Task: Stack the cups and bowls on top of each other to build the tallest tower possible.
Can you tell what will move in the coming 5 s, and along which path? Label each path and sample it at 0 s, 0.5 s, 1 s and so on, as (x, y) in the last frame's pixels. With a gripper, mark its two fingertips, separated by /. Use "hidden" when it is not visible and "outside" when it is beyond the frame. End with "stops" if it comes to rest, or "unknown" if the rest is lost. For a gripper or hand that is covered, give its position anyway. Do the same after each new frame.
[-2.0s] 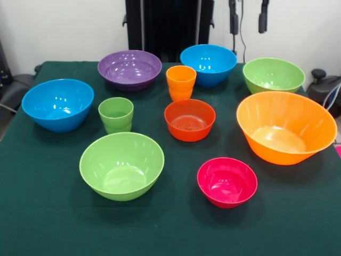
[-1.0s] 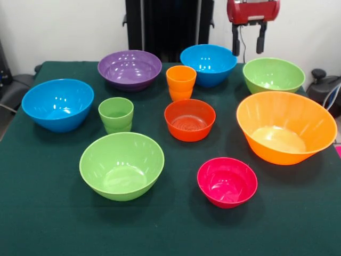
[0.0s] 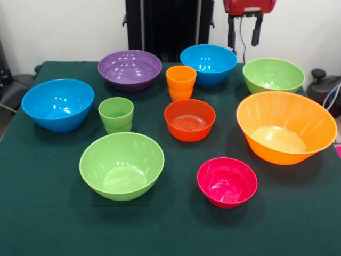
gripper: (255, 46)/(237, 47) (255, 46)/(238, 48) (257, 48)/(239, 49) (240, 56)/(221, 57) (232, 63)/(214, 64) (233, 64)/(214, 65) (233, 64)/(214, 65) (232, 64)/(214, 65) (226, 64)/(207, 65) (225, 62)/(206, 63) (228, 61)/(207, 62)

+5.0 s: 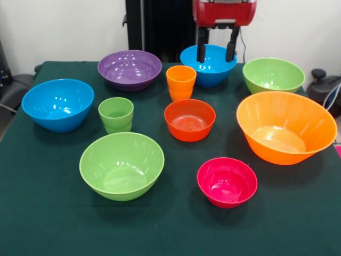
gripper: (228, 61)/(207, 62) (230, 59)/(207, 59) (235, 63)/(212, 63) (233, 80)/(210, 81) (230, 94)/(209, 96) (226, 98)/(206, 100) (228, 98)/(208, 101) (229, 99)/(208, 101) (231, 100)/(210, 102) (232, 102)/(210, 105) (231, 103)/(209, 105)

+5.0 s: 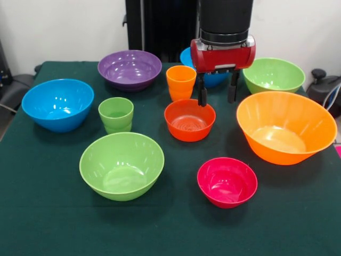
gripper: (231, 103)/(209, 105) (230, 103)/(209, 105) (231, 104)/(210, 106) (232, 114)/(209, 117) (227, 128)/(205, 130) (212, 138)/(191, 140) (201, 141)/(182, 142) (200, 140)/(181, 141) (201, 132)/(180, 133) (203, 128)/(181, 129) (206, 128)/(183, 129)

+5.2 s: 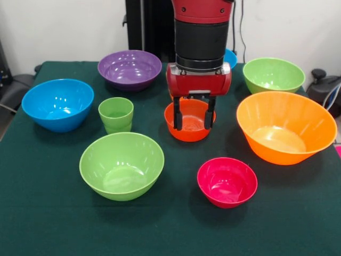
large orange bowl: (287, 127) (287, 127) (287, 127) (287, 127) (287, 127) (287, 127) (287, 127) (289, 127) (294, 125) (273, 123) (265, 123)
gripper: (207, 129)/(184, 129) (208, 129)/(186, 130) (208, 124)/(187, 123) (205, 120)/(185, 117) (198, 133)/(181, 128) (197, 133)/(182, 127) (214, 130)/(199, 124) (262, 121)/(244, 116) (252, 128)/(235, 123) (219, 141)/(203, 135) (219, 143)/(203, 137)

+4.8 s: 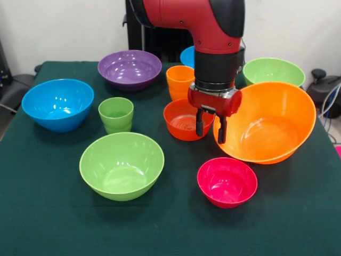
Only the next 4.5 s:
large orange bowl: (265, 123) (266, 123) (275, 129) (278, 131) (278, 131) (278, 131) (278, 131) (280, 131) (296, 131) (301, 131)
gripper: (219, 143)/(203, 137) (219, 143)/(203, 137) (224, 138)/(208, 133) (243, 123)/(225, 117) (234, 123)/(216, 117) (207, 135)/(190, 128) (199, 147)/(185, 139) (222, 150)/(206, 144) (265, 142)/(245, 140) (275, 133)/(253, 131)

